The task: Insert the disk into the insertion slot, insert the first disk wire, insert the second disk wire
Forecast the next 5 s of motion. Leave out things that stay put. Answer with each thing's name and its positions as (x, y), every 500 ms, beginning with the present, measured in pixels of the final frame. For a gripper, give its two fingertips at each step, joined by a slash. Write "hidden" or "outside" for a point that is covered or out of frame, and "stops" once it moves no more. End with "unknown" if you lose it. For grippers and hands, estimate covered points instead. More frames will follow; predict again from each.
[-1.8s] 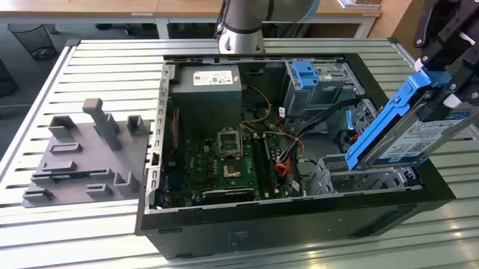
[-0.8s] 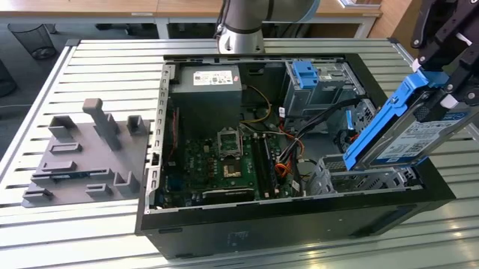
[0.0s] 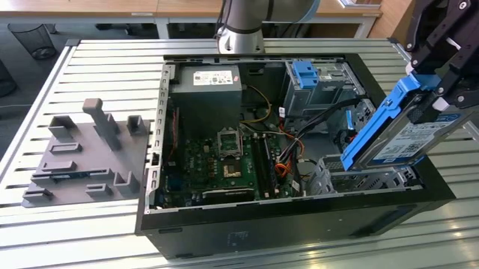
hard disk in blue caddy: (413, 123) (409, 124) (405, 125) (401, 126) (398, 126) (395, 127) (393, 128) (391, 128) (390, 128) stops
gripper: (403, 99)/(417, 117) (398, 99)/(411, 117) (392, 100)/(405, 117) (389, 103)/(401, 120) (386, 105)/(398, 122) (383, 105)/(394, 122) (380, 106)/(391, 122) (378, 106)/(389, 122) (377, 107)/(388, 123) stops

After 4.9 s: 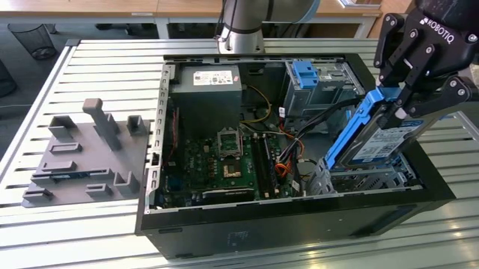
hard disk in blue caddy: (387, 129) (386, 131) (385, 132) (384, 133) (383, 135) (381, 136) (379, 137) (378, 140) (376, 141) stops
gripper: (375, 108)/(385, 124) (374, 109)/(384, 125) (373, 110)/(383, 126) (372, 113)/(381, 128) (370, 115)/(380, 131) (369, 117)/(378, 133) (368, 119)/(377, 134) (366, 121)/(375, 136) (365, 123)/(374, 138) (364, 124)/(373, 140) (363, 126)/(372, 141)

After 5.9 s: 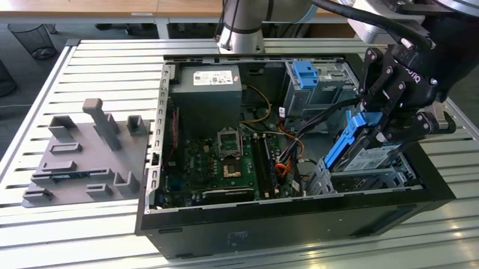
hard disk in blue caddy: (371, 146) (370, 147) (369, 148) (367, 150) (366, 151) (364, 152) (363, 154) (361, 155) (360, 157) stops
gripper: (361, 129)/(369, 144) (360, 131)/(368, 146) (358, 133)/(367, 148) (357, 134)/(365, 150) (356, 136)/(364, 152) (354, 139)/(362, 154) (353, 141)/(360, 156) (351, 143)/(359, 158) (351, 145)/(358, 159) stops

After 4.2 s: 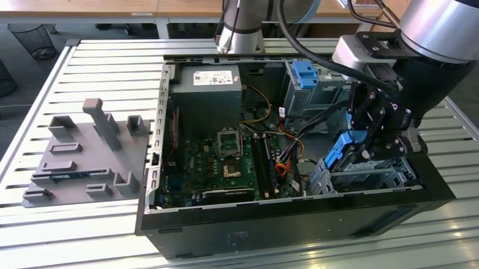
hard disk in blue caddy: (359, 157) (358, 158) (358, 159) (357, 160) (356, 161) (355, 162) (354, 163) (353, 165) (350, 168) (348, 171) (345, 174)
gripper: (350, 145)/(358, 160) (350, 146)/(357, 161) (349, 147)/(356, 162) (348, 148)/(355, 163) (347, 150)/(354, 164) (347, 150)/(354, 165) (346, 151)/(353, 166) (345, 149)/(354, 168) (345, 149)/(354, 168) (347, 153)/(352, 164) (350, 157)/(350, 158)

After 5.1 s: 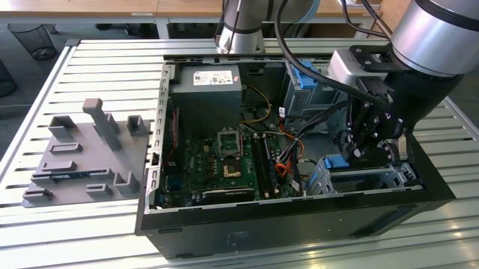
gripper: (350, 158)/(350, 158) (351, 157)/(351, 157) (351, 156)/(351, 156) (351, 156)/(352, 156) (352, 155)/(352, 156) (352, 155)/(353, 155) (357, 155)/(358, 155) (360, 155)/(360, 155) stops

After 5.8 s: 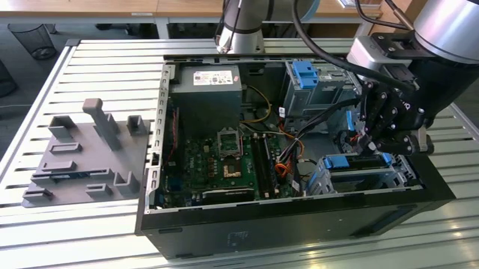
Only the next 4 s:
gripper: (366, 151)/(366, 151) (371, 149)/(371, 149) (371, 148)/(371, 148) (371, 147)/(371, 147) (371, 146)/(371, 147) (371, 145)/(371, 146) (371, 145)/(371, 145) stops

